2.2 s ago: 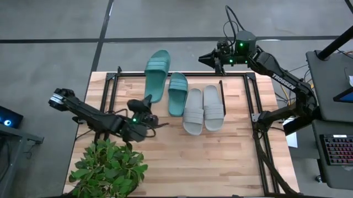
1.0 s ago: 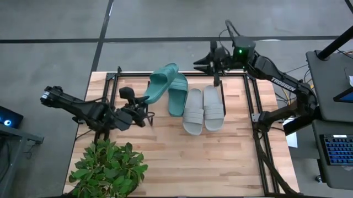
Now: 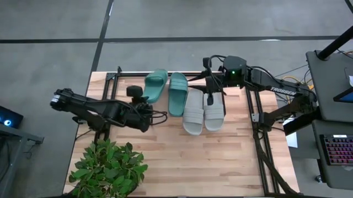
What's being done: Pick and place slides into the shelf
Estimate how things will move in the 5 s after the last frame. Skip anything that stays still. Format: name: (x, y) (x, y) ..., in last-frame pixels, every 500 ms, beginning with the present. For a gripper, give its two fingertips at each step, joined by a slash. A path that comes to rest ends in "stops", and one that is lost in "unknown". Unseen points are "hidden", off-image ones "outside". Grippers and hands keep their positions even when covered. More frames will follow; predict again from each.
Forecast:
teal slide sandal: (155, 86) (157, 91) (158, 93) (158, 96) stops
robot's left gripper: (148, 97)/(148, 98) (150, 100)/(151, 101) (155, 106)/(155, 107) (154, 112)/(153, 118) (154, 122)/(153, 131) (168, 110)/(169, 115) (153, 110)/(153, 110) (139, 102)/(139, 102) (129, 108)/(129, 108) (136, 118)/(136, 118) (139, 120)/(139, 120)
robot's right gripper: (188, 86)/(187, 82) (188, 87)/(188, 84) (188, 88)/(188, 84) (188, 88)/(188, 84) (189, 88)/(189, 83) (213, 88)/(213, 85) (218, 95)/(218, 92) (214, 99)/(215, 97) stops

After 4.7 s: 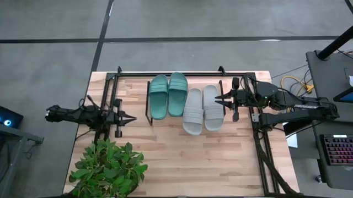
robot's right gripper: (214, 101)/(214, 99) (211, 104)/(211, 101) (214, 114)/(214, 113) (221, 121)/(221, 121) (225, 116)/(225, 116) (226, 122)/(226, 122) (225, 124)/(225, 124) stops

